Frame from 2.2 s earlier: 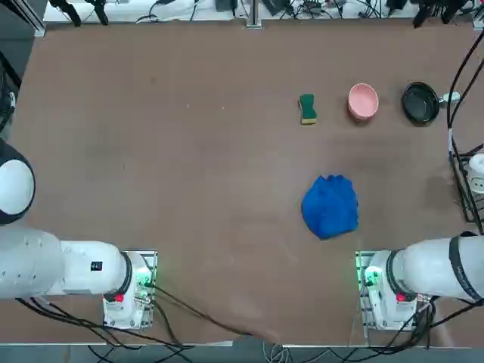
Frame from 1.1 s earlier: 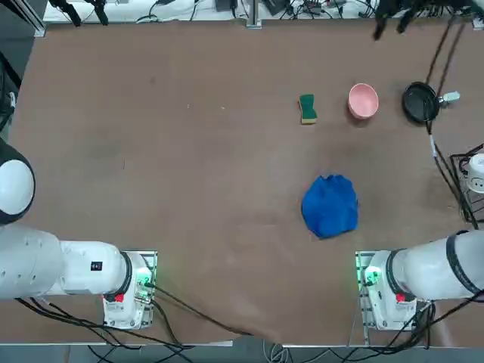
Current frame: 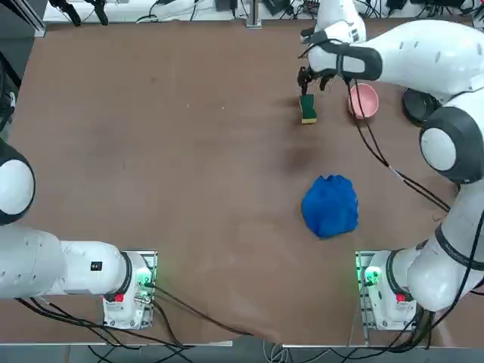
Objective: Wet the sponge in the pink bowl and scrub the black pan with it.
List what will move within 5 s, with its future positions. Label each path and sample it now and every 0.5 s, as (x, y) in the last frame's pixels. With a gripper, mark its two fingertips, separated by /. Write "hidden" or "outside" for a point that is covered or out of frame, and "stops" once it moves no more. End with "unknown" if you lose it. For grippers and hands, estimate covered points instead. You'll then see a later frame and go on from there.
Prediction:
green and yellow sponge: (307, 109) (307, 109) (307, 109) (315, 107) (330, 100) (358, 89) (364, 95) (363, 102) (364, 103) (381, 101) (411, 99)
right gripper: (303, 94)/(321, 90) (301, 107)/(318, 102) (301, 111)/(315, 108) (310, 109)/(320, 106) (327, 101)/(334, 99) (355, 90)/(362, 88) (361, 97)/(367, 94) (359, 104)/(366, 102) (360, 104)/(367, 102) (377, 102)/(384, 99) (408, 99)/(414, 97)

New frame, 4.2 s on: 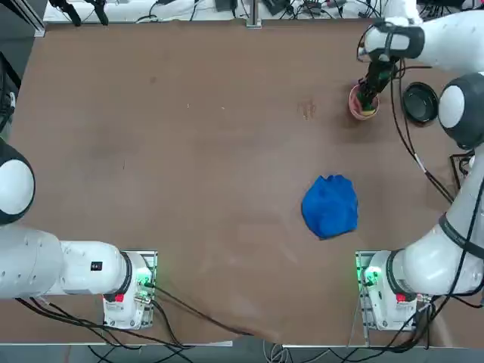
green and yellow sponge: (365, 102) (396, 100) (427, 98) (426, 101) (423, 102) (414, 95) (414, 101) (420, 106) (428, 102) (423, 96) (417, 101)
right gripper: (361, 103)/(368, 101) (392, 101)/(399, 98) (423, 98)/(430, 95) (423, 101)/(429, 98) (420, 102)/(427, 99) (411, 94)/(417, 92) (412, 100)/(418, 98) (417, 105)/(424, 102) (425, 102)/(431, 99) (420, 96)/(426, 93) (414, 101)/(420, 98)

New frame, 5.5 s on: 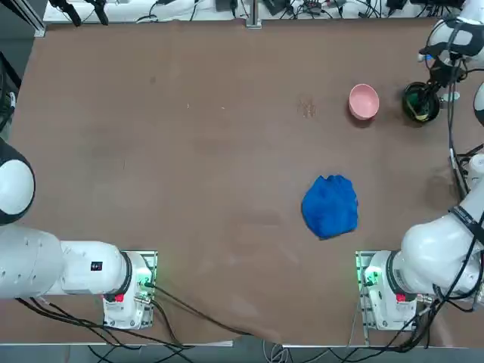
green and yellow sponge: (417, 107) (433, 104) (426, 95) (416, 94) (417, 101) (424, 104) (424, 95) (414, 83) (403, 61) (378, 52) (348, 65)
right gripper: (414, 107)/(420, 104) (431, 104)/(437, 101) (423, 95)/(429, 92) (413, 94)/(419, 92) (414, 101)/(420, 99) (422, 104)/(428, 101) (421, 95)/(427, 92) (411, 83)/(417, 80) (400, 62)/(407, 59) (375, 53)/(382, 50) (345, 66)/(352, 64)

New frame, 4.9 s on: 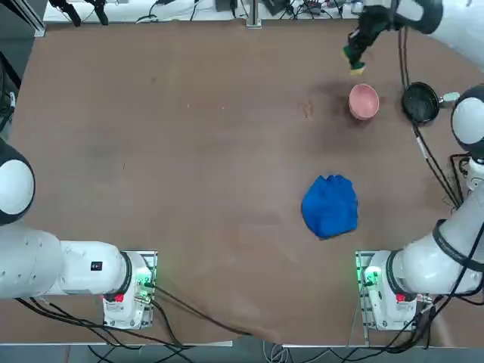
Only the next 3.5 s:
green and yellow sponge: (354, 61) (331, 79) (316, 93) (306, 104) (303, 108) stops
right gripper: (351, 61)/(358, 59) (328, 81)/(335, 79) (313, 95)/(320, 93) (302, 106)/(309, 104) (298, 110)/(309, 107) (299, 96)/(317, 95) (332, 55)/(353, 52) (349, 34)/(371, 30)

